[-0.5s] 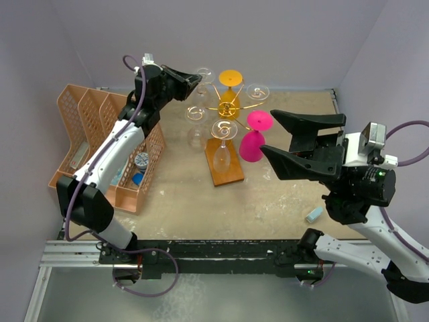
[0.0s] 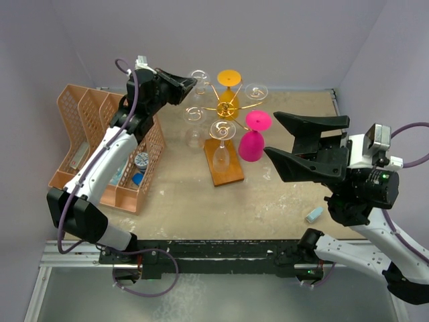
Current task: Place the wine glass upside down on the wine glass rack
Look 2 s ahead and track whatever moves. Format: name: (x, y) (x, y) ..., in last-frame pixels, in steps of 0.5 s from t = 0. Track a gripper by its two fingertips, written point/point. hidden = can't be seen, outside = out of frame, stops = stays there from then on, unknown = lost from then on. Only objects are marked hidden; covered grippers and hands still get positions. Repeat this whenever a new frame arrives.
clear wine glass: (199, 92) (200, 96) stops
robot's left gripper: (194, 81)/(194, 80) (191, 89)/(191, 88) (191, 90)/(192, 89) (182, 97)/(186, 91) (127, 107)/(141, 100)
robot's right gripper: (265, 144)/(273, 112) (263, 143)/(272, 112) (262, 143)/(271, 112) (261, 136)/(271, 108) (271, 120)/(287, 119)

